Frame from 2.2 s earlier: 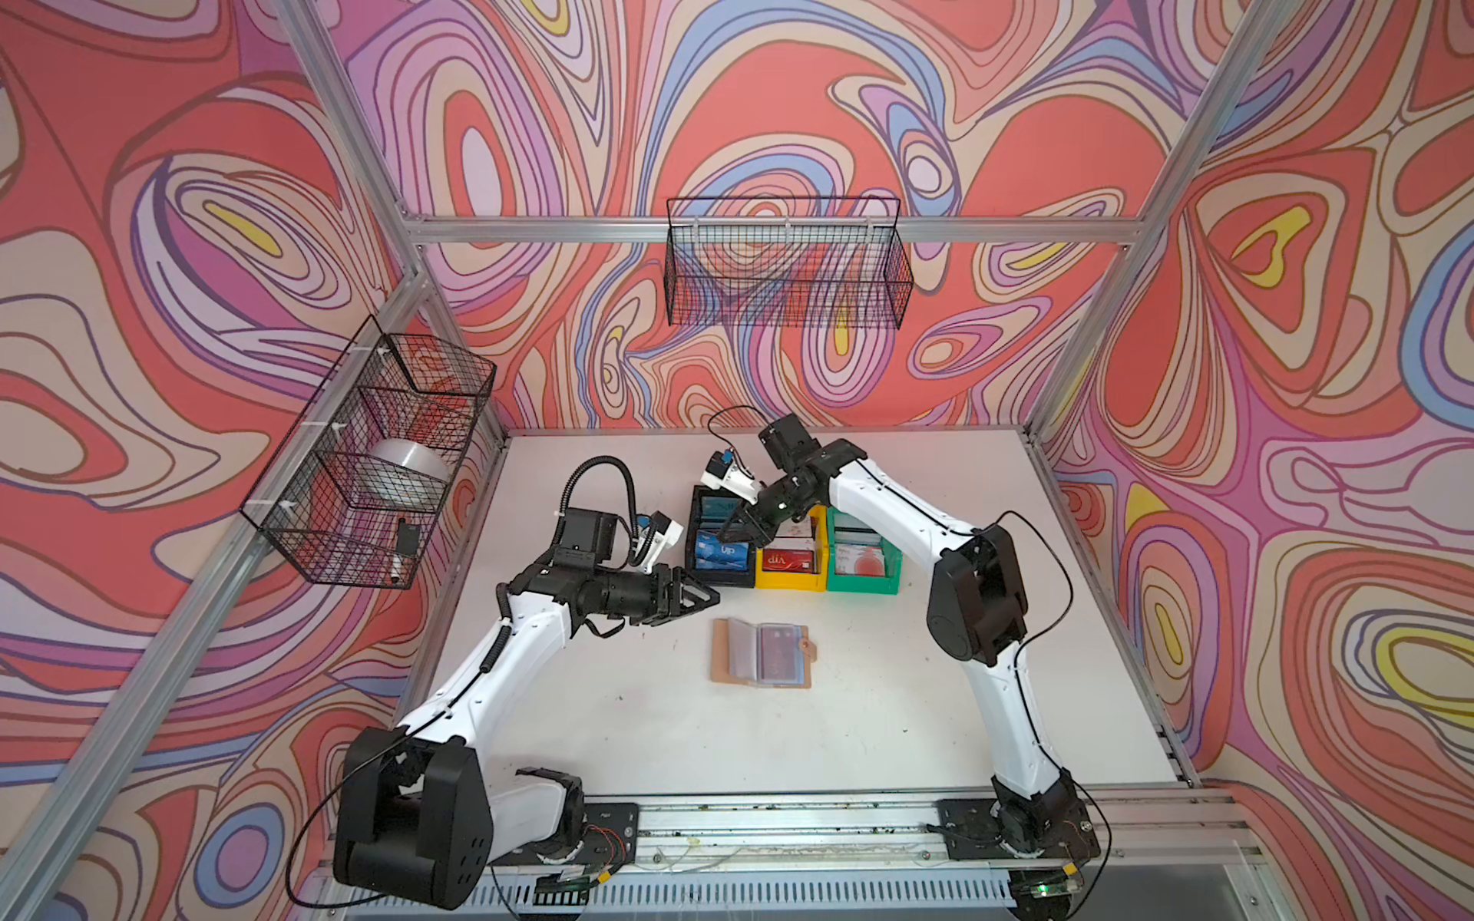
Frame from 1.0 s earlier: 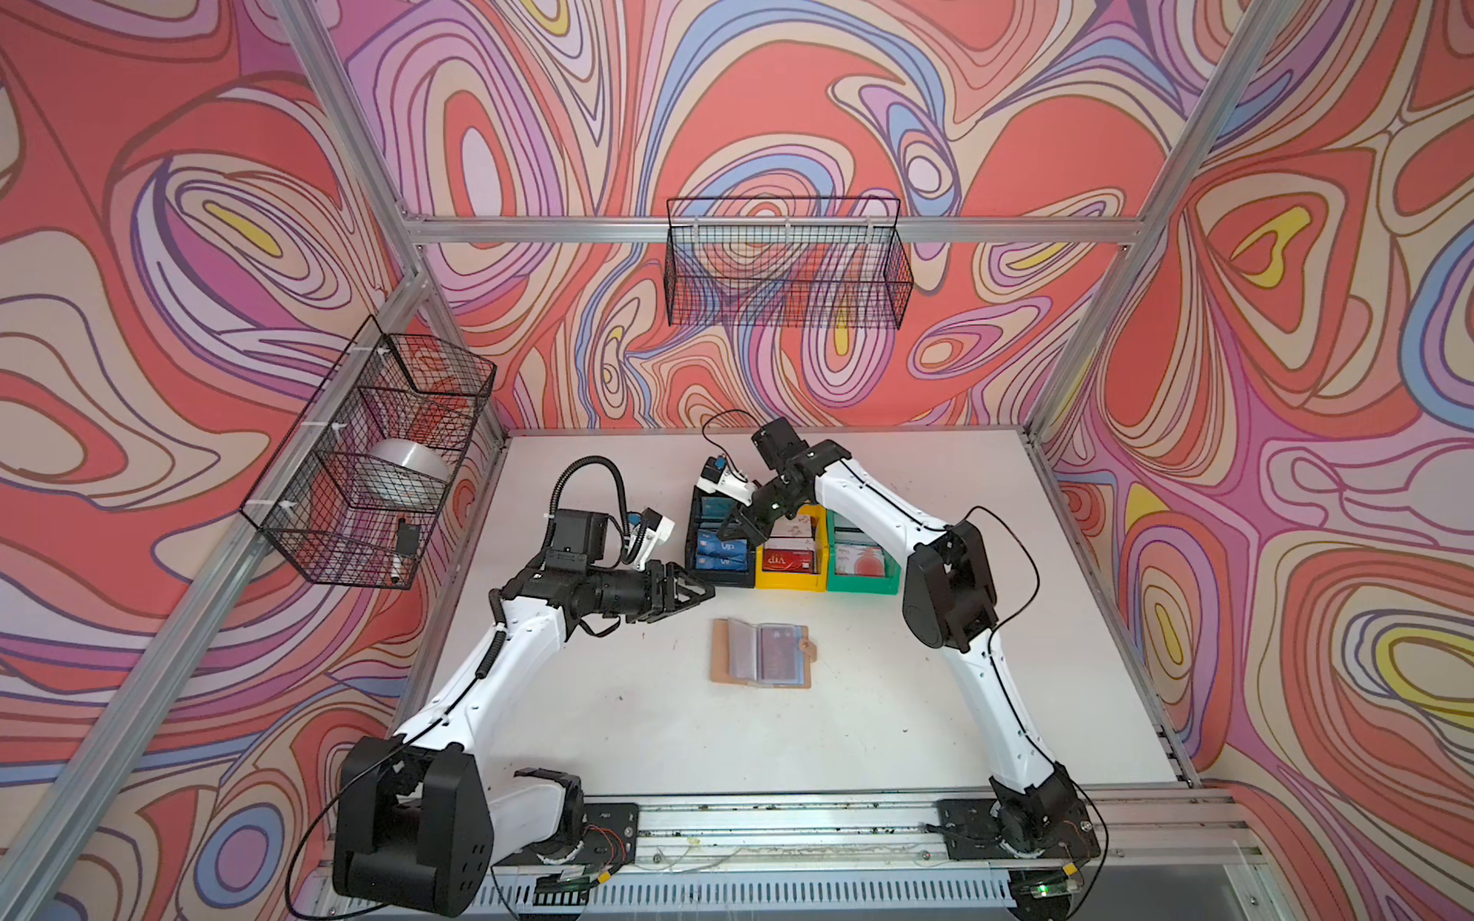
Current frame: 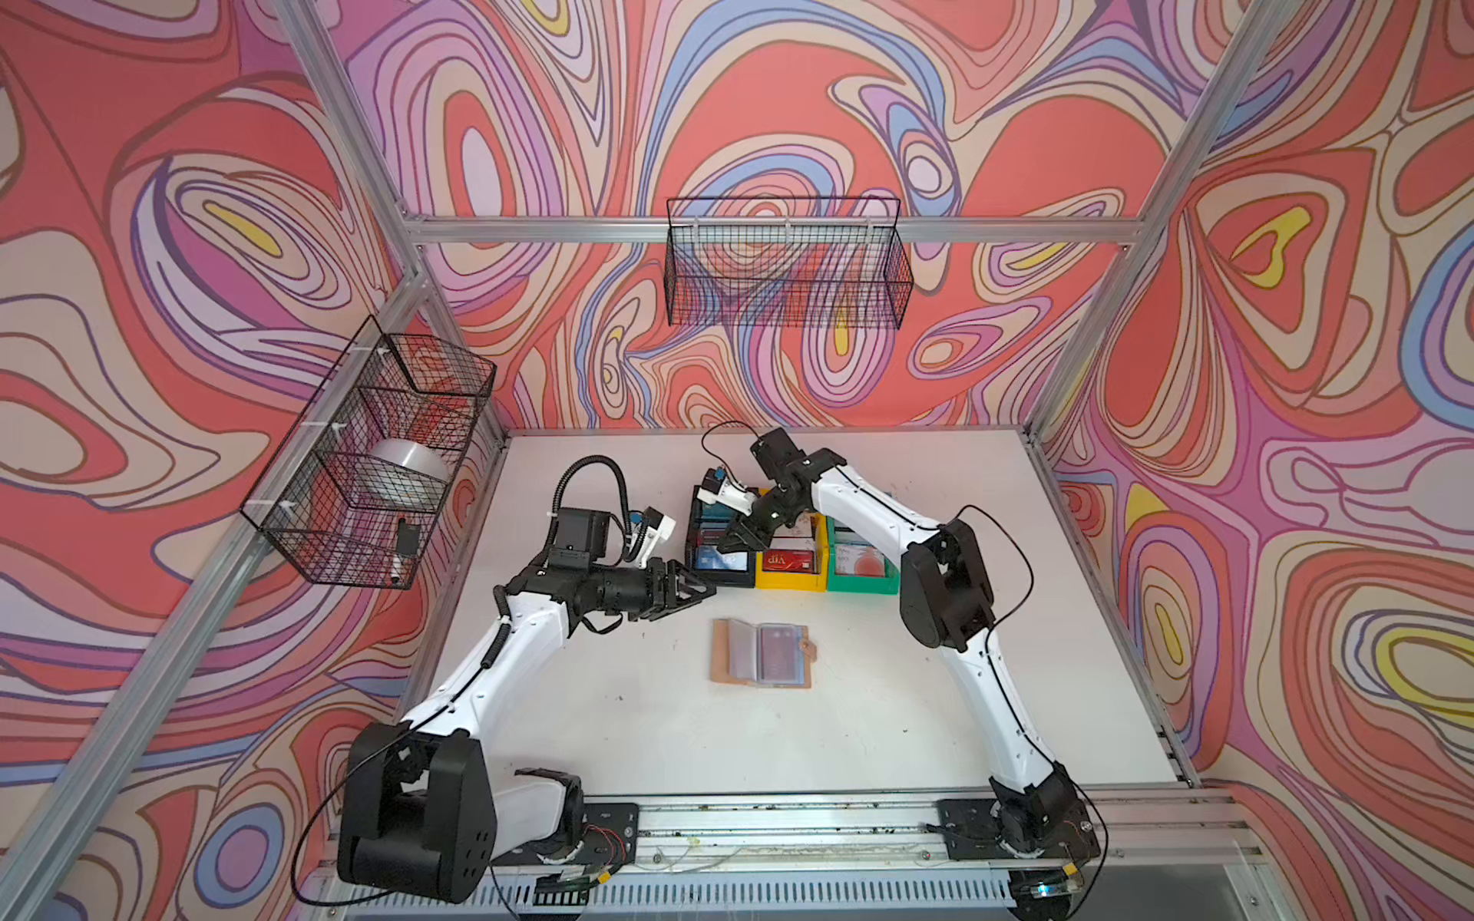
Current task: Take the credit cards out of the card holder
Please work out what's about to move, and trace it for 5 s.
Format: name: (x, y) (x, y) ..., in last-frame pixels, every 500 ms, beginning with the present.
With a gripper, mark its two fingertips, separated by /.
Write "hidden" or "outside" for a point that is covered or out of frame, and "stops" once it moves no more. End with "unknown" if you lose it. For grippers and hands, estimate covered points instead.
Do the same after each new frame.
robot's left gripper: (702, 597)/(714, 590) (708, 609)/(719, 600) (751, 629)/(753, 627) (753, 633)/(753, 633) (748, 644)/(748, 644) (739, 659)/(739, 659) stops
robot's right gripper: (721, 549)/(724, 543) (743, 534)/(748, 525) (787, 622)/(790, 620) (786, 634)/(788, 634) (792, 639)/(795, 639) (799, 635)/(801, 634) (795, 639)/(797, 638) (786, 636)/(789, 635) (773, 642)/(775, 641) (763, 644)/(766, 643) (754, 647)/(757, 646)

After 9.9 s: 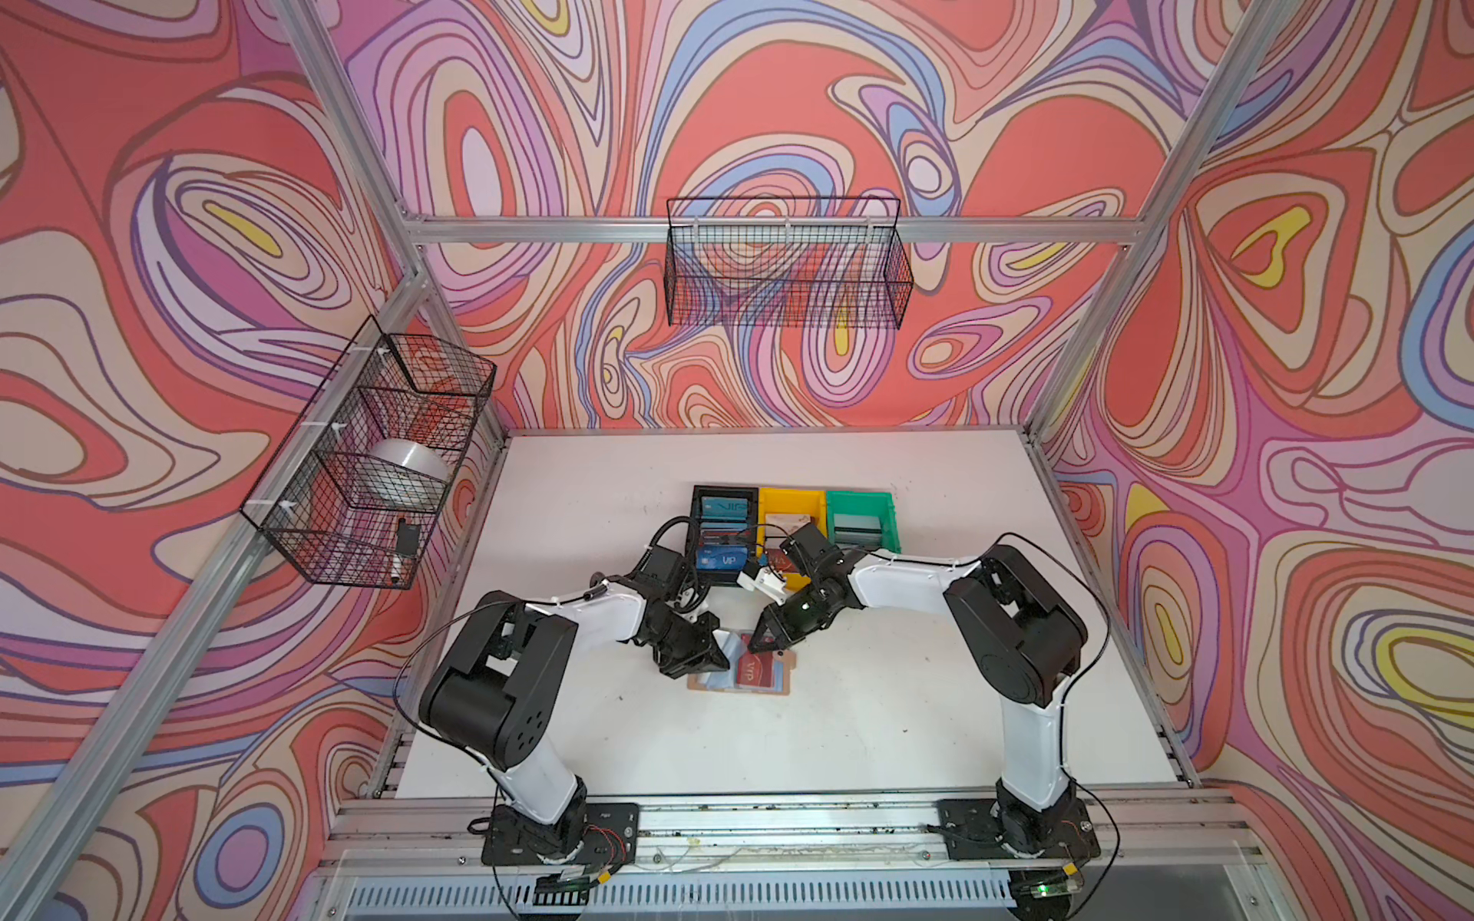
robot's right gripper: (750, 650)/(753, 649) (740, 647)/(742, 646) (731, 649)/(734, 648) (717, 648)/(719, 646) (723, 649)/(727, 647) (747, 646)/(752, 643) (754, 651)/(759, 648) stops

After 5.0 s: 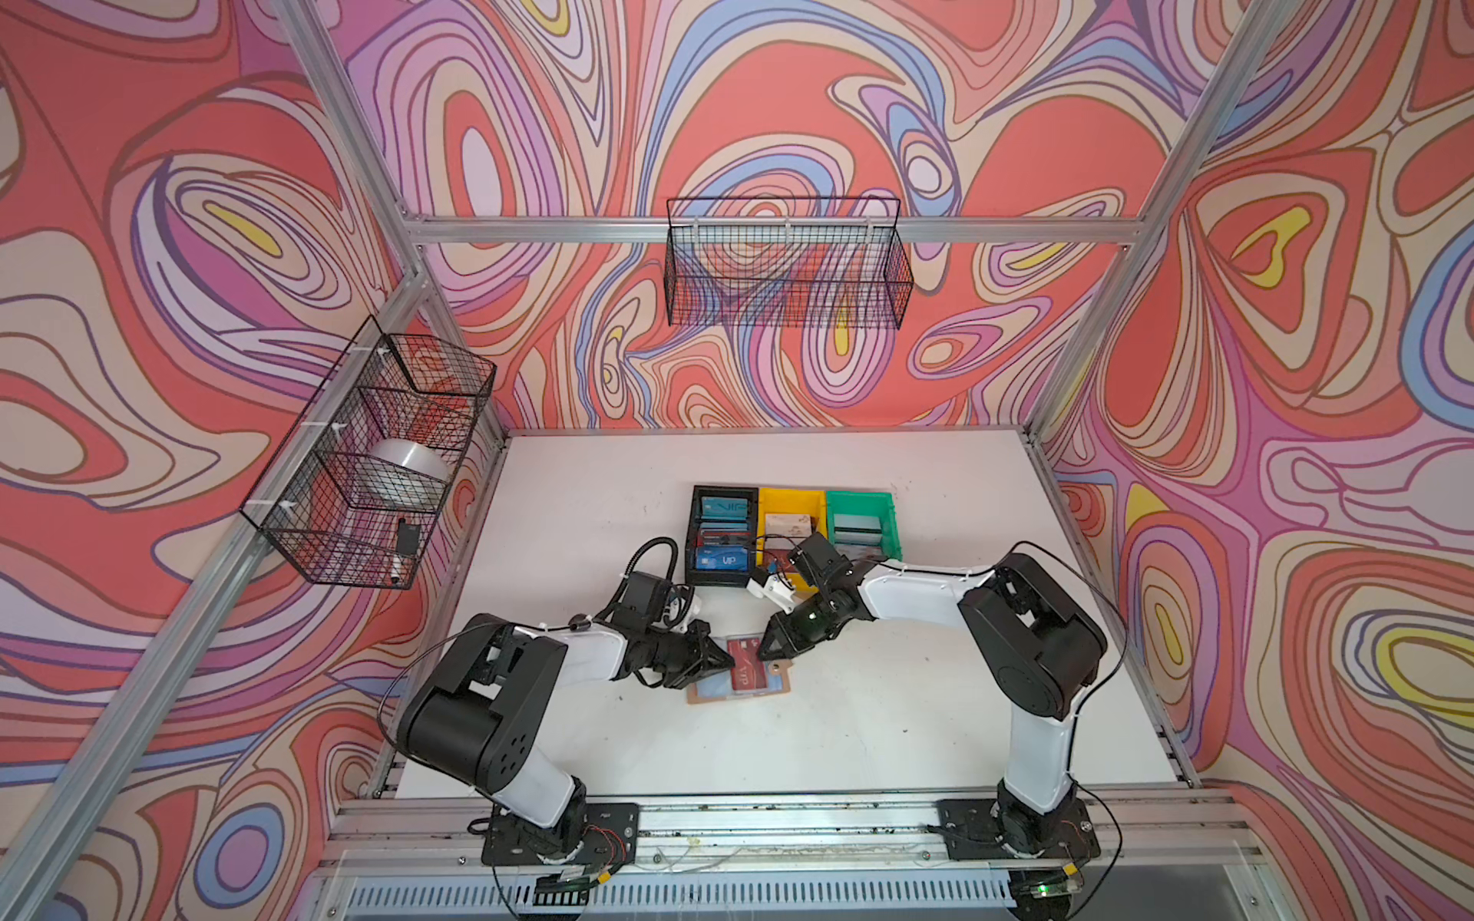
red credit card: (746, 665) (736, 661) (727, 657) (721, 650) (724, 629) (731, 602) stops
robot's left gripper: (732, 665)/(732, 665) (724, 668)/(724, 668) (719, 660)/(719, 660) (709, 648)/(709, 648) (711, 623)/(711, 623) (717, 601)/(717, 601) (718, 595)/(718, 595) (718, 603)/(718, 603) stops
robot's right gripper: (759, 657)/(763, 656) (757, 658)/(761, 656) (758, 658)/(762, 656) (754, 655)/(759, 653) (752, 631)/(756, 631) (751, 595)/(751, 596) stops

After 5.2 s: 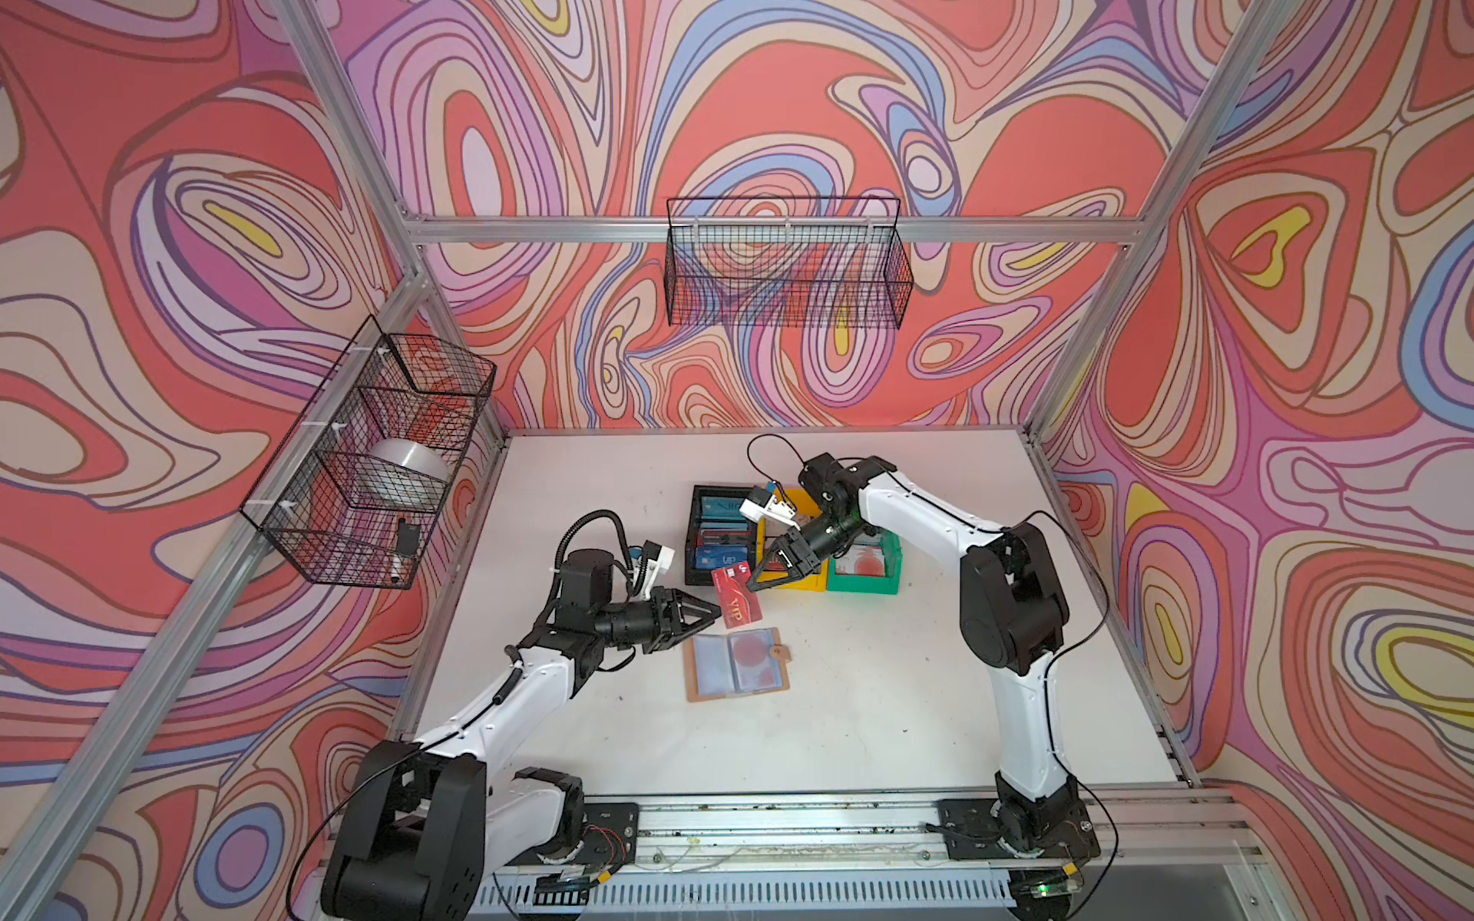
red credit card: (737, 594) (769, 564) (797, 538) (794, 550) stops
robot's left gripper: (713, 618)/(719, 613) (713, 615)/(719, 610) (716, 615)/(721, 610) (716, 614)/(721, 609) (716, 614)/(721, 609) (715, 613)/(720, 608) (715, 613)/(720, 608) (723, 639)/(729, 633) (714, 675)/(718, 671) stops
robot's right gripper: (750, 587)/(750, 587) (780, 556)/(780, 556) (807, 531)/(807, 531) (798, 540)/(798, 540) (798, 555)/(798, 555) (795, 561)/(795, 560) (788, 562)/(789, 545) (774, 547)/(780, 533) (770, 639)/(774, 633) (761, 651)/(765, 646) (760, 654)/(765, 649)

